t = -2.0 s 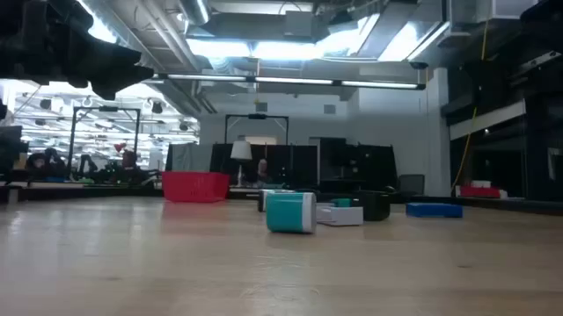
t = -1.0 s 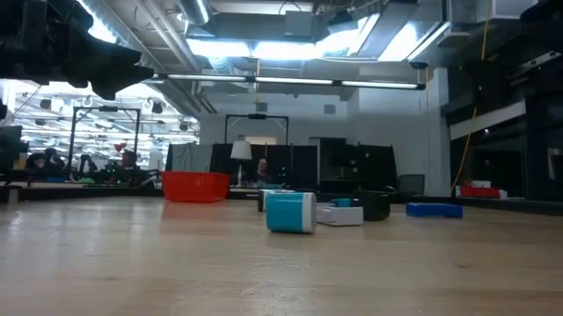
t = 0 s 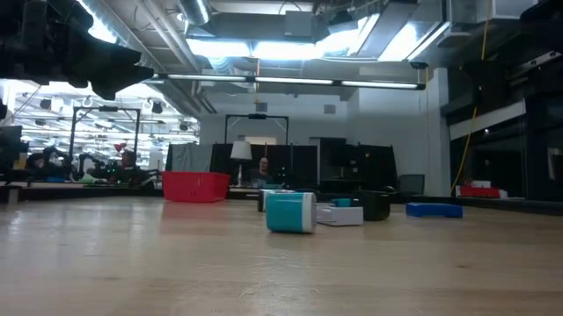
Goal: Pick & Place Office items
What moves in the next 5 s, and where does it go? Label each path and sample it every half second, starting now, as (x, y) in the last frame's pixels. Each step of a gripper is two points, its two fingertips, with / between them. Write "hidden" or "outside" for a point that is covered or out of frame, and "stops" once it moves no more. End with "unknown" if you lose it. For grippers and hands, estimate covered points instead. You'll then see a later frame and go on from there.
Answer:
robot's left gripper: (153, 73)/(143, 59) (153, 73)/(143, 59) (154, 69)/(144, 55) (154, 68)/(152, 53) (150, 76)/(154, 65) (149, 84)/(154, 73) (152, 87)/(154, 78) stops
robot's right gripper: (529, 34)/(468, 67) (529, 34)/(468, 67) (529, 34)/(468, 67) (529, 34)/(468, 67) (529, 34)/(468, 67) (495, 42)/(453, 70) (448, 49)/(443, 76) (454, 86)/(476, 107) (447, 73)/(463, 93) (443, 56)/(451, 79) (445, 44)/(448, 65)

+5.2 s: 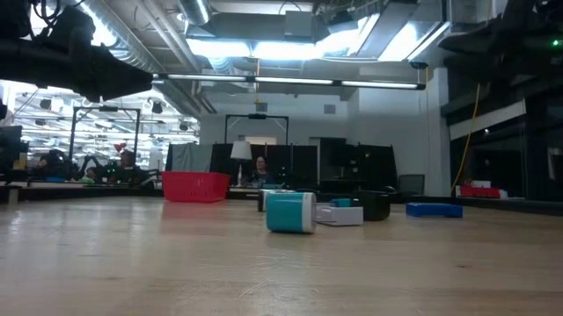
black and white USB charger: (268, 200) (268, 200) (268, 200) (268, 200) (268, 200) (268, 200) (268, 200) (268, 184) (268, 165) (268, 145) (220, 133)
robot's left gripper: (151, 86)/(154, 80) (154, 84)/(154, 83) (166, 106)/(166, 106) (209, 120)/(210, 119) (252, 166)/(252, 169) (265, 188)/(263, 191) (268, 186)/(267, 188) (275, 210)/(276, 213) (298, 188)/(298, 189) (280, 139)/(282, 140) (223, 108)/(226, 108)
robot's right gripper: (446, 45)/(447, 60) (449, 37)/(448, 42) (449, 38)/(448, 41) (449, 39)/(448, 41) (446, 47)/(445, 50) (446, 49)/(445, 52) (445, 49)/(445, 53) (445, 49)/(444, 53) (444, 53)/(444, 56) (444, 54)/(444, 57) (444, 58)/(443, 62)

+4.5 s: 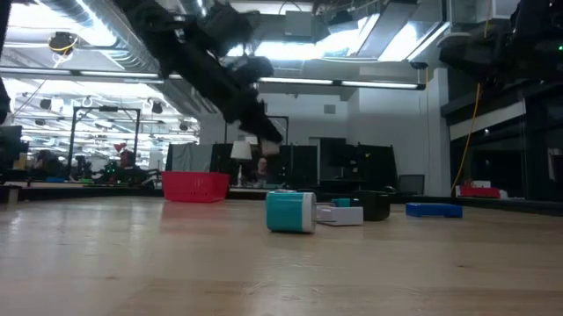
black and white USB charger: (268, 145) (220, 133) (200, 150) hidden hidden hidden hidden hidden hidden hidden hidden
robot's left gripper: (280, 139)/(282, 140) (223, 108)/(226, 108) (210, 144)/(213, 144) (206, 162)/(213, 163) (228, 148)/(226, 150) (259, 147)/(273, 147) (271, 167)/(293, 170) (279, 181)/(304, 181) (265, 186)/(290, 188) (268, 210)/(294, 214) (273, 205)/(285, 209)
robot's right gripper: (444, 54)/(444, 57) (444, 58)/(443, 62) (444, 55)/(443, 59) (444, 55)/(443, 59) (444, 54)/(443, 61) (445, 52)/(443, 59) (447, 49)/(444, 57) (452, 41)/(447, 49) stops

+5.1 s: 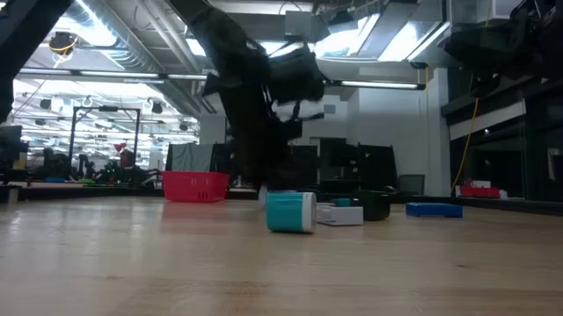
blue and white USB charger: (273, 197) (238, 181) (203, 166) hidden hidden hidden hidden hidden hidden hidden hidden
black power adapter: (298, 202) (298, 202) (298, 202) (298, 202) (298, 202) (298, 202) (298, 202) (298, 202) (296, 202) (293, 203) (288, 158)
robot's left gripper: (273, 195)/(284, 199) (256, 92)/(265, 95) (204, 163)/(212, 166) (197, 169)/(214, 172) (272, 131)/(278, 129) (263, 138)/(262, 137) (273, 177)/(264, 183) (283, 205)/(270, 215) (300, 197)/(288, 207) (306, 215)/(294, 225) (299, 208)/(296, 213)
robot's right gripper: (455, 39)/(449, 47) (455, 41)/(449, 50) (455, 42)/(449, 51) (453, 46)/(447, 54) (451, 51)/(446, 59) stops

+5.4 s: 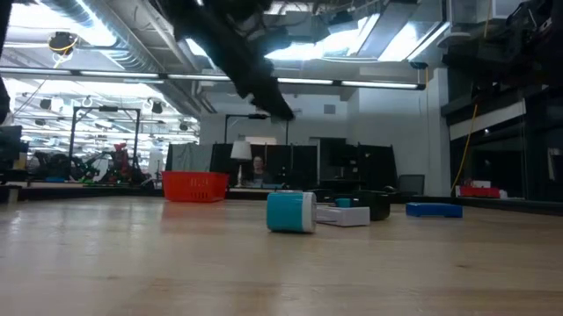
black power adapter: (283, 113) (236, 131) (215, 167) (209, 173) hidden hidden hidden hidden hidden hidden hidden
teal and white USB charger: (291, 212) (291, 212) (291, 212) (291, 212) (291, 212) (291, 212) (291, 212) (291, 212) (275, 173) (256, 124) (233, 97)
robot's left gripper: (291, 117)/(293, 120) (232, 140)/(237, 143) (216, 152)/(223, 154) (210, 148)/(226, 151) (254, 124)/(260, 114) (289, 153)/(291, 153) (303, 193)/(300, 198) (300, 232)/(297, 244) (313, 210)/(314, 214) (314, 56)/(319, 54) (242, 106)/(248, 110)

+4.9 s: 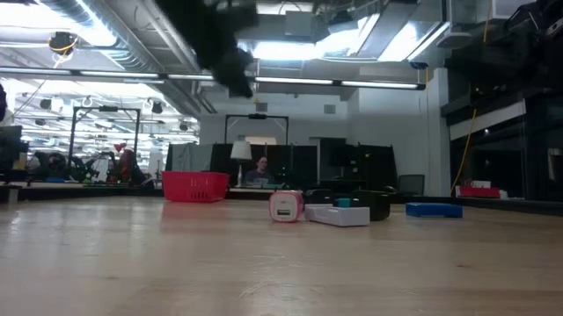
teal and white USB charger: (240, 85) (207, 121) (190, 126) (191, 134) (193, 139) hidden hidden hidden hidden hidden hidden
robot's left gripper: (245, 92)/(251, 97) (204, 127)/(210, 129) (195, 130)/(201, 131) (196, 144)/(201, 145) (196, 142)/(208, 143) (223, 125)/(230, 119) (248, 119)/(251, 109) (292, 126)/(317, 120) (314, 136)/(351, 132) (301, 168)/(342, 170) (259, 180)/(303, 185)
robot's right gripper: (456, 56)/(449, 64) (455, 58)/(448, 66) (454, 58)/(448, 66) (454, 58)/(448, 66) (454, 58)/(448, 66) (454, 58)/(447, 67) (453, 58)/(446, 66) (453, 57)/(447, 65) (468, 42)/(458, 52) (490, 33)/(474, 44) (490, 31)/(474, 42)

